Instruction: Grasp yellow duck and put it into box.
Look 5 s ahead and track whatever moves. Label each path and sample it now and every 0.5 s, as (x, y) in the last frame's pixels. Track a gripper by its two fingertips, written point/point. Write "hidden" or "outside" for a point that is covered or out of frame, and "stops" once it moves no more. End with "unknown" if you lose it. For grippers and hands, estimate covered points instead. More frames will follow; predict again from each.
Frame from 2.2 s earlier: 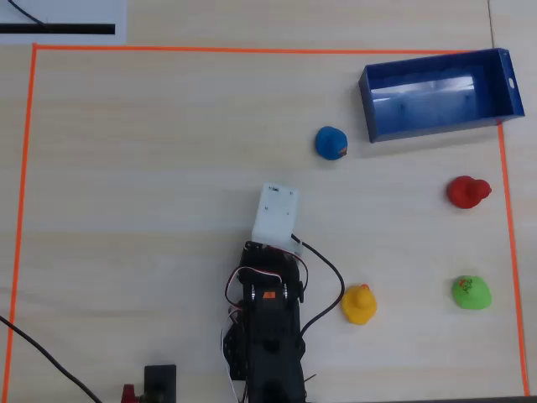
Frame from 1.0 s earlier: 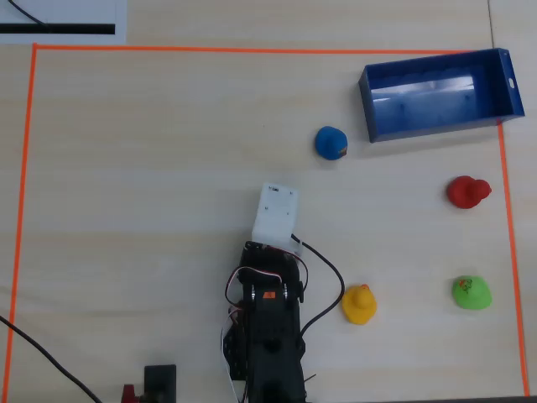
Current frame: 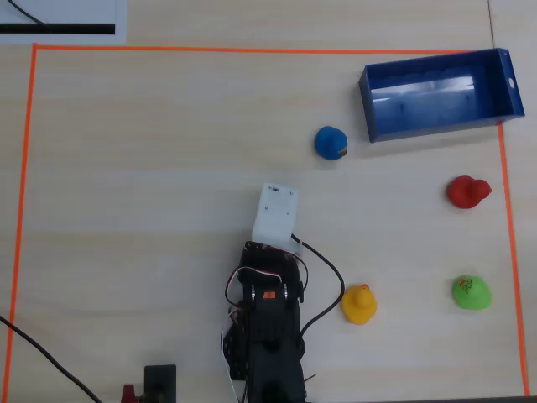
gripper: (266, 247)/(266, 247) (266, 247)/(264, 247) (274, 217)/(274, 217) (363, 143)/(363, 143) (438, 273)/(436, 261) (400, 298)/(391, 261) (405, 306)/(397, 269) (402, 303)/(393, 264) (346, 317)/(337, 276) (323, 330)/(315, 289) (331, 325)/(324, 285)

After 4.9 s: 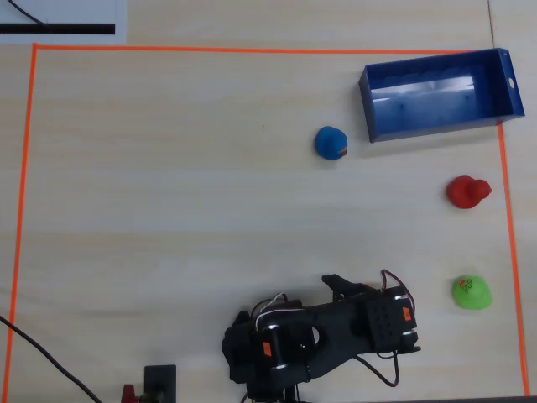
yellow rubber duck: hidden (359, 304) (363, 303) (381, 295) (415, 220) (394, 109) (420, 84) (434, 102) (425, 93) (393, 98) (393, 98)
gripper: (330, 325)/(322, 285) (339, 323)/(331, 283) (360, 319)/(354, 280) (372, 317)/(371, 309) (405, 224)/(402, 216) (395, 107)/(390, 100) (420, 102)/(416, 96) (427, 114)/(423, 105) (433, 111)/(423, 79) (452, 95)/(451, 89) (333, 144)/(333, 144)

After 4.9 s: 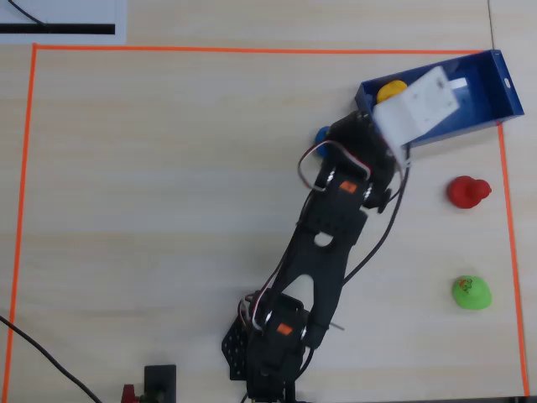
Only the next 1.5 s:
gripper: (367, 122)/(367, 122) (270, 224)/(270, 224) (264, 245)/(264, 245) (263, 248)/(263, 248)

